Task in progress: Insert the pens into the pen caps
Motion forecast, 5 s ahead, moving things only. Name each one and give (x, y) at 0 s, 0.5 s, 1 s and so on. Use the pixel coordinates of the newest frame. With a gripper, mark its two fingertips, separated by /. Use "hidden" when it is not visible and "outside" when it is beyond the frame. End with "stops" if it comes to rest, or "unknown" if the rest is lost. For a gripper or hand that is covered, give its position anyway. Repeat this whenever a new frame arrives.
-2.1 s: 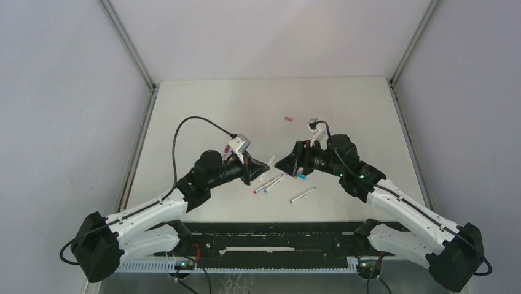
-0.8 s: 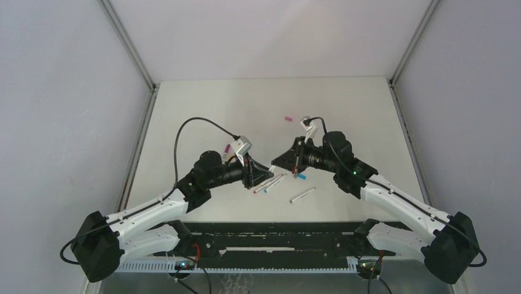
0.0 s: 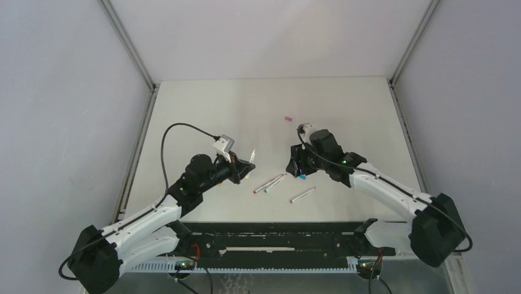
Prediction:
white pen with yellow end: (250, 164) (245, 163) (244, 163) (244, 162) (255, 168) (262, 172) (262, 170) stops
blue pen cap: (301, 176) hidden (301, 176) (305, 172) (286, 153) (268, 142) (263, 144) (262, 145) stops
robot's left gripper: (254, 165)/(254, 165) (248, 163)/(248, 163) (247, 164)/(247, 164) (247, 163)/(247, 163) (262, 169)/(262, 169) (267, 173)/(267, 173) (266, 170)/(266, 170) stops
robot's right gripper: (287, 169)/(297, 166) (299, 177)/(306, 174) (300, 176)/(305, 173) (307, 172)/(308, 171) (288, 144)/(289, 144) (265, 137)/(265, 137) (262, 141)/(262, 141) (261, 142)/(262, 142) stops

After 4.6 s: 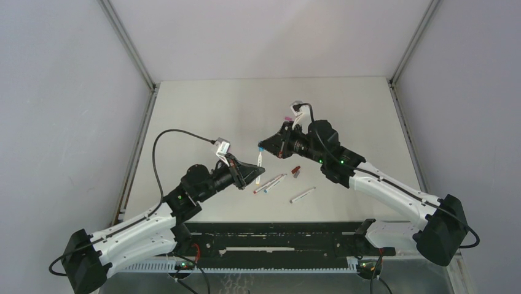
white pen with yellow end: (259, 167) (259, 167) (259, 167) (259, 167) (258, 166) (258, 166) (259, 169) (258, 172) (258, 174) stops
blue pen cap: (260, 146) (260, 148) (260, 150) (260, 151) (260, 149) (260, 150) (261, 154) (261, 156) (262, 158) stops
robot's right gripper: (260, 144)/(261, 144) (259, 146)/(259, 146) (258, 148)/(259, 148) (259, 150)/(260, 150) (261, 163)/(269, 156) (258, 151)/(263, 143) (255, 154)/(255, 153) (255, 156)/(255, 155) (255, 160)/(255, 159) stops

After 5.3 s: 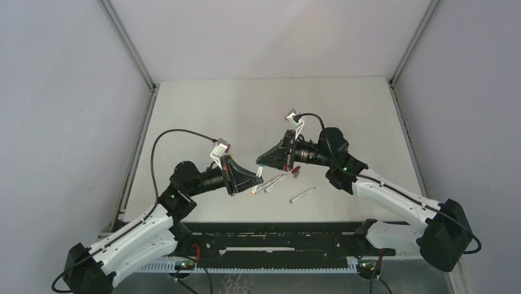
white pen with yellow end: (257, 178) (253, 170) (236, 168) (230, 177) (227, 182) stops
blue pen cap: (263, 162) (257, 154) (238, 153) (233, 163) (231, 169) (231, 171) hidden hidden hidden hidden hidden
white pen with red end: (268, 184) (268, 184) (268, 184) (268, 184) (268, 184) (268, 184) (268, 184) (268, 183) (267, 181) (265, 179) (276, 166)
robot's left gripper: (262, 176)/(262, 176) (262, 177)/(262, 177) (238, 169)/(238, 169) (228, 182)/(228, 182) (225, 182)/(230, 183) (236, 175)/(244, 177) (258, 179)/(265, 184) (262, 185)/(265, 188) (261, 185)/(264, 188) (264, 183)/(264, 183) (274, 171)/(274, 171)
robot's right gripper: (256, 163)/(257, 163) (257, 164)/(257, 164) (274, 171)/(284, 164) (285, 168)/(297, 164) (286, 169)/(299, 165) (287, 168)/(300, 165) (288, 169)/(298, 167) (289, 168)/(298, 166) (289, 169)/(298, 167) (290, 169)/(298, 167) (285, 169)/(296, 168)

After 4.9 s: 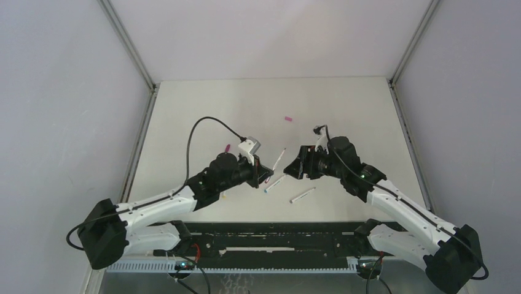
white pen with red end: (275, 166) (279, 168) (282, 171) (279, 168) (264, 158) (256, 158) stops
robot's left gripper: (273, 172)/(273, 172) (277, 174)/(277, 174) (279, 176)/(280, 178) (281, 178)/(281, 178) (265, 166)/(265, 166) (257, 165)/(257, 165) stops
robot's right gripper: (285, 169)/(297, 168) (282, 161)/(290, 161) (284, 161)/(285, 161) (282, 162)/(285, 161) (293, 165)/(302, 165) (295, 165)/(304, 165) (286, 163)/(295, 160) (287, 170)/(296, 166) (288, 174)/(297, 170) (290, 172)/(297, 169) (298, 166)/(299, 165)

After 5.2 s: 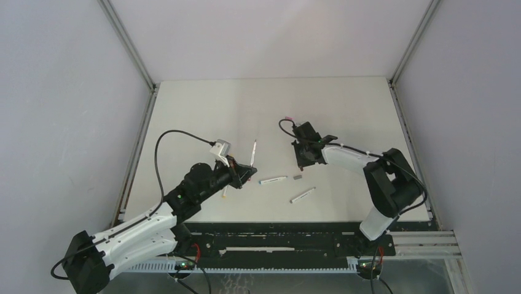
white pen with red end: (252, 160) (261, 162) (267, 166) (267, 166) (267, 166) (267, 166) (266, 166) (265, 165) (264, 164) (263, 161) (262, 160)
red pen cap: (301, 166) (287, 138) (274, 137) (273, 139) (272, 139) (272, 140) (272, 142) (270, 144) (268, 146) (266, 142) (265, 141)
robot's left gripper: (255, 168)/(255, 168) (265, 172)/(265, 172) (270, 177)/(270, 177) (270, 177)/(270, 177) (270, 177)/(270, 177) (269, 177)/(269, 177) (268, 177)/(268, 177) (269, 174)/(269, 174) (267, 171)/(267, 171) (266, 166)/(266, 166) (266, 166)/(266, 166)
robot's right gripper: (300, 163)/(301, 163) (287, 134)/(287, 134) (272, 133)/(273, 133) (271, 137)/(272, 137) (272, 136)/(272, 136) (272, 136)/(272, 136) (272, 138)/(273, 138) (272, 139)/(272, 139) (268, 144)/(269, 144) (265, 147)/(271, 144) (261, 137)/(261, 137)

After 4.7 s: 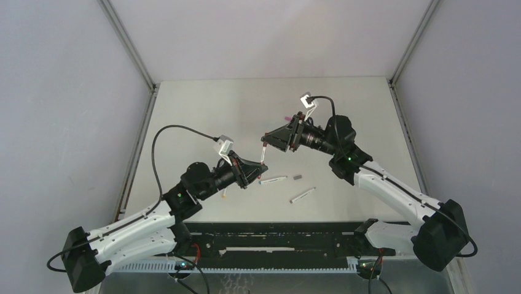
white pen with red end: (262, 159) (261, 160) (259, 164) (251, 172) (243, 182) (242, 191) stops
red pen cap: (265, 140) (264, 141) (264, 146) (256, 156) (248, 167) (246, 176) hidden hidden hidden hidden hidden
robot's left gripper: (266, 165)/(266, 165) (265, 166)/(265, 166) (262, 169)/(262, 169) (256, 167)/(256, 167) (242, 191)/(242, 191) (233, 192)/(242, 194) (258, 173)/(266, 178) (271, 176)/(275, 181) (274, 181)/(274, 181) (272, 173)/(272, 173) (275, 174)/(275, 174)
robot's right gripper: (262, 137)/(266, 135) (260, 139)/(260, 138) (259, 145)/(260, 144) (272, 156)/(278, 153) (286, 155)/(295, 152) (292, 156)/(301, 153) (295, 155)/(305, 153) (297, 157)/(307, 155) (297, 157)/(307, 155) (292, 163)/(303, 161) (280, 161)/(287, 160)

